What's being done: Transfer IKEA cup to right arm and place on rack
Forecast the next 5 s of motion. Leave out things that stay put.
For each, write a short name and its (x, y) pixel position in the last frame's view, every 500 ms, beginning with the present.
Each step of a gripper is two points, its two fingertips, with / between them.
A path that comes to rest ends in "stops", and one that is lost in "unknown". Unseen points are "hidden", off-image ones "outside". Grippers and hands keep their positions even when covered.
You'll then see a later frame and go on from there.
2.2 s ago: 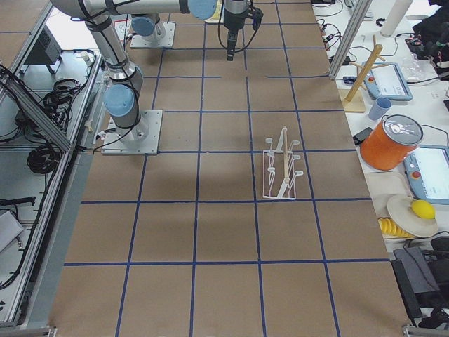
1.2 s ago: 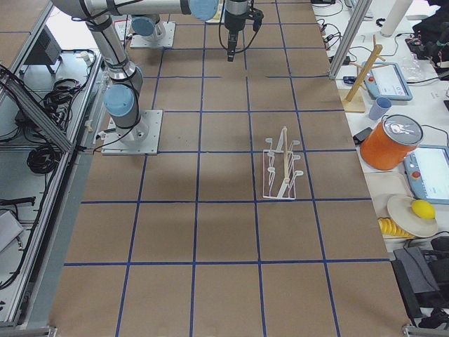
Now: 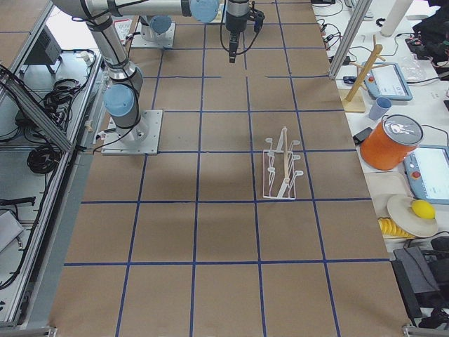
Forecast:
robot's left gripper: outside outside outside/(226, 1) outside/(225, 5) (225, 1)/(225, 7) (225, 3)/(225, 8) (224, 5)/(224, 8) (225, 7)/(225, 7) outside outside outside
robot's right gripper: (234, 49)/(232, 62) (235, 46)/(232, 60) (237, 40)/(231, 55) (247, 30)/(234, 45) (250, 19)/(235, 34) (253, 18)/(237, 31) (254, 12)/(237, 23) (256, 5)/(237, 14) outside/(236, 6) outside/(237, 3) outside/(238, 2)

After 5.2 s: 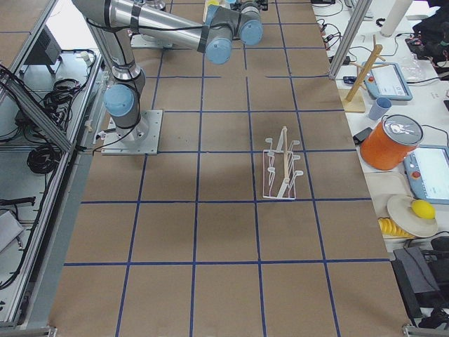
robot's left gripper: outside outside (237, 6)/(237, 5) outside outside outside outside outside (236, 2)/outside stops
robot's right gripper: outside/(238, 2) outside/(238, 0) outside/(240, 1) (259, 6)/(239, 8) (255, 3)/(235, 5) outside outside outside outside outside outside

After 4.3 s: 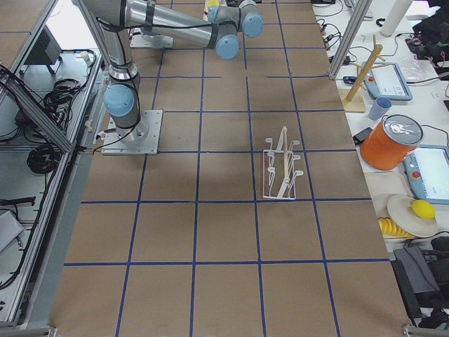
light blue cup: hidden hidden hidden (257, 3) hidden hidden (253, 72) (257, 89) (262, 108) (266, 121) (268, 128)
robot's left gripper: (236, 4)/outside (234, 5)/outside (234, 5)/outside (231, 6)/outside outside outside outside stops
robot's right gripper: outside outside outside (264, 9)/(249, 8) (269, 22)/(253, 23) (266, 40)/(252, 46) (258, 63)/(247, 72) (265, 73)/(256, 84) (265, 97)/(258, 108) (272, 121)/(265, 133) (273, 126)/(265, 137)

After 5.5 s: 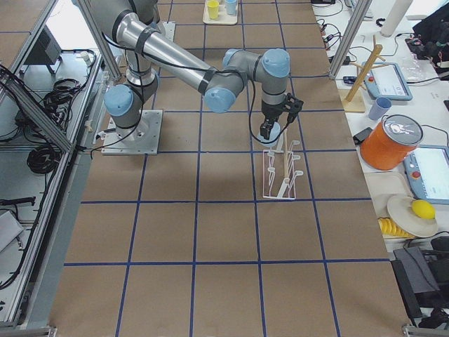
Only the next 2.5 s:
light blue cup: (271, 135) (269, 140) (268, 146) stops
robot's right gripper: (274, 126)/(267, 138) (277, 130)/(271, 142) (278, 128)/(270, 142) (277, 121)/(267, 138) (262, 93)/(254, 109) (236, 61)/(230, 76)

